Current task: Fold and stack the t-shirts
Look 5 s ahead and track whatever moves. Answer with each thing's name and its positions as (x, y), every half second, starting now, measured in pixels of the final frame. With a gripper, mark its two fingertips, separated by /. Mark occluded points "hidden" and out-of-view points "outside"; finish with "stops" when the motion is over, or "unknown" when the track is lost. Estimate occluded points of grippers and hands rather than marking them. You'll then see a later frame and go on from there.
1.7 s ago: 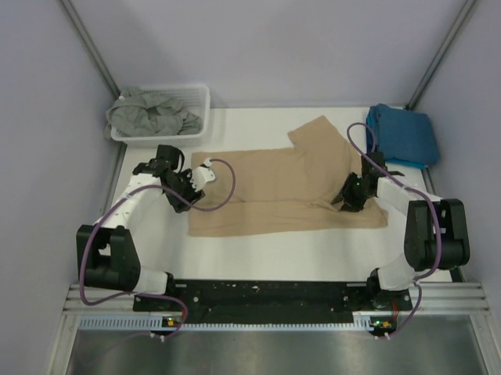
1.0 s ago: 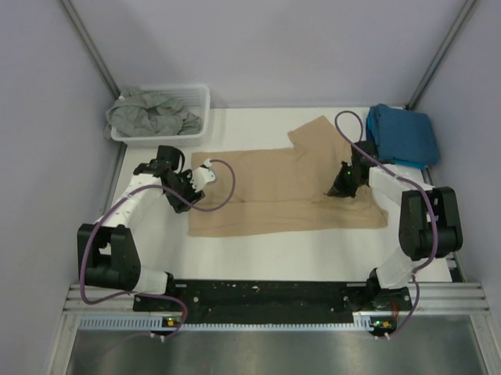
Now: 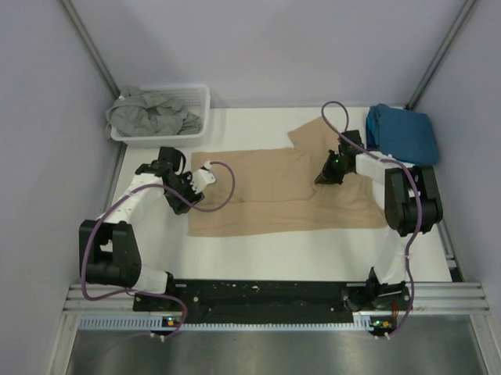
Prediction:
tan t-shirt: (294, 190) (294, 190) (294, 190) (294, 190) (294, 190) (294, 189) (294, 188) (294, 188) (296, 189) (296, 199) (297, 209)
robot's left gripper: (181, 200)/(187, 211) (180, 200)/(186, 212) (181, 202)/(187, 213) (181, 202)/(186, 213) (181, 202)/(186, 214) (180, 202)/(186, 214) (190, 206)/(195, 220) (194, 228)/(197, 243) (197, 230)/(197, 230) (202, 247)/(202, 247) (196, 255)/(196, 255)
robot's right gripper: (315, 181)/(316, 182) (310, 177)/(314, 179) (306, 177)/(313, 177) (314, 185)/(315, 185) (310, 183)/(311, 183) (300, 179)/(307, 179) (350, 173)/(362, 179) (376, 215)/(386, 228) (385, 223)/(386, 223) (389, 226)/(390, 227) (397, 232)/(398, 232)

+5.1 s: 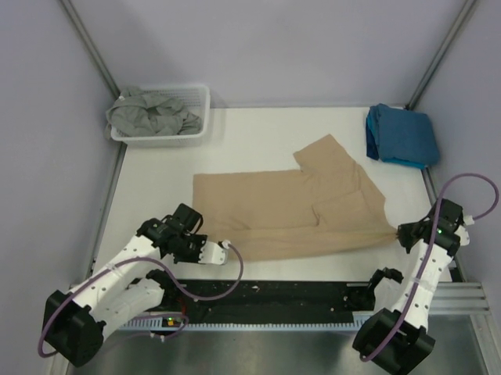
tan t-shirt: (298, 211) (297, 215) (297, 216) (297, 216) (297, 216) (296, 216) (295, 218) (292, 223) (290, 231) stops
robot's left gripper: (194, 256)/(194, 256) (190, 254)/(186, 266) (198, 191)/(204, 207) (193, 172)/(203, 181) (190, 167)/(200, 174) (201, 174)/(202, 174) (199, 173)/(199, 173) (196, 190)/(196, 190) (194, 206)/(194, 206) (193, 209)/(193, 209) (191, 214)/(191, 214)
robot's right gripper: (401, 236)/(401, 237) (405, 238)/(408, 256) (405, 165)/(418, 179) (337, 134)/(353, 135) (335, 151)/(345, 149) (335, 152)/(336, 152) (342, 160)/(342, 160) (360, 185)/(360, 185) (372, 212)/(372, 212) (370, 215)/(370, 215) (372, 217)/(373, 217)

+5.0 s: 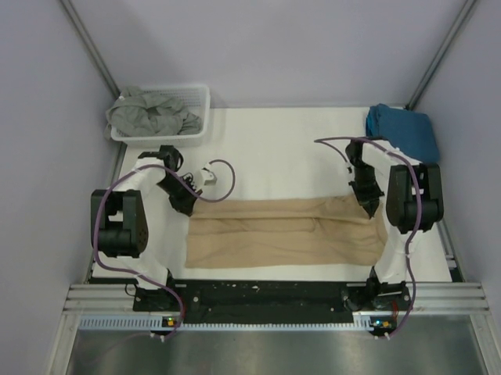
robot's left gripper: (191, 215)/(191, 215) (187, 215)/(190, 224) (212, 206)/(212, 206) (214, 219)/(214, 219) (213, 222)/(214, 225) (219, 221)/(220, 225) (215, 229)/(216, 233) (213, 228)/(214, 233) (214, 222)/(215, 227) (215, 221)/(215, 226) (215, 216)/(216, 221)
robot's right gripper: (372, 217)/(373, 217) (369, 221)/(379, 219) (332, 184)/(344, 182) (325, 195)/(327, 195) (322, 198)/(330, 197) (326, 202)/(326, 202) (324, 227)/(324, 227) (314, 251)/(320, 251) (326, 206)/(327, 205) (336, 234)/(337, 234) (340, 248)/(341, 248)

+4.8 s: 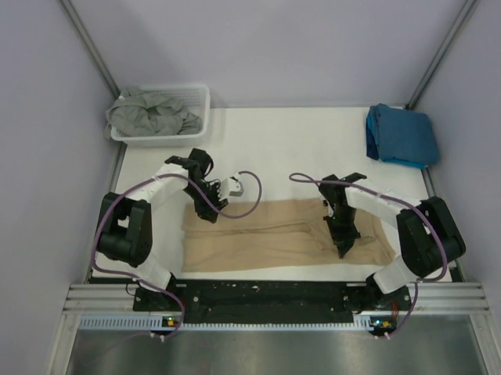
tan t-shirt: (289, 234) (289, 234) (288, 224) (287, 212) (288, 212) (291, 211) (291, 210) (284, 207) (278, 201) stops
robot's left gripper: (215, 217)/(216, 222) (208, 211)/(210, 216) (187, 205)/(191, 210) (176, 223)/(180, 227) (189, 206)/(193, 210) (188, 212)/(192, 216) (193, 199)/(198, 206) (199, 228)/(200, 230) (218, 249)/(217, 254) (206, 245)/(206, 252) (204, 237)/(206, 244)
robot's right gripper: (341, 256)/(342, 256) (347, 200)/(358, 203) (356, 193)/(359, 194) (332, 152)/(338, 154) (354, 180)/(355, 181) (366, 186)/(374, 189) (379, 196)/(387, 200) (354, 173)/(355, 173) (326, 128)/(332, 130) (323, 140)/(331, 139) (302, 167)/(307, 162)

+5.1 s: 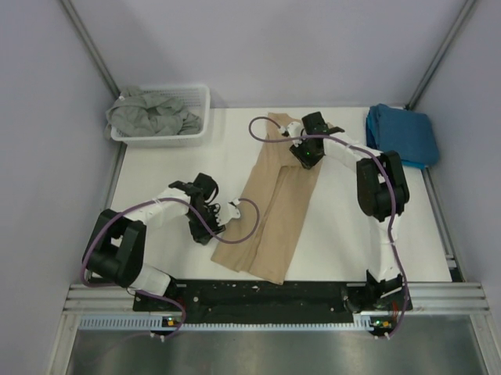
tan t-shirt: (278, 198) (278, 198) (278, 198) (278, 198) (278, 198) (278, 197) (280, 191) (286, 176) (287, 173) stops
robot's left gripper: (204, 237)/(206, 244) (205, 236)/(206, 244) (204, 237)/(205, 244) (219, 234)/(216, 248) (220, 256)/(210, 271) (220, 256)/(215, 264) (228, 249)/(228, 249) (250, 186)/(250, 186) (257, 172)/(257, 172) (256, 166)/(257, 169) (251, 146)/(253, 154)
robot's right gripper: (304, 167)/(309, 162) (306, 165)/(307, 164) (305, 170)/(306, 168) (298, 187)/(306, 175) (290, 268)/(280, 250) (279, 278)/(277, 275) (282, 255)/(281, 254) (301, 198)/(301, 197) (309, 183)/(309, 183) (312, 181)/(315, 176) (317, 162)/(324, 153)

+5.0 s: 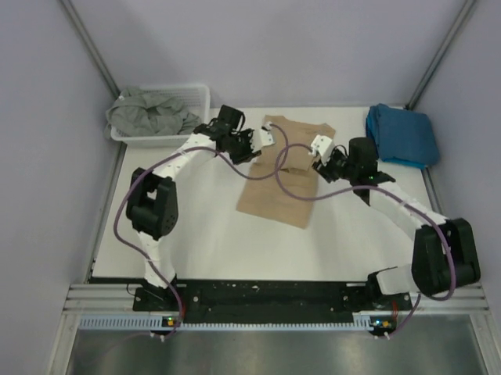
tan t-shirt: (287, 172) (287, 172) (287, 172) (288, 191) (288, 204) (287, 194) (288, 190) stops
robot's left gripper: (249, 153)/(251, 161) (245, 200)/(241, 212) (244, 205)/(240, 215) (237, 223)/(237, 223) (241, 212)/(241, 212) (255, 162)/(255, 162) (266, 151)/(266, 151) (268, 155)/(268, 155) (256, 135)/(265, 145) (250, 168)/(260, 174) (261, 182)/(261, 182)
robot's right gripper: (314, 168)/(321, 158) (300, 228)/(301, 215) (299, 223)/(299, 221) (300, 237)/(300, 236) (310, 239)/(309, 238) (322, 188)/(322, 187) (326, 179)/(327, 178) (326, 177)/(327, 176) (330, 163)/(339, 162) (315, 195)/(326, 200) (311, 191)/(311, 191)

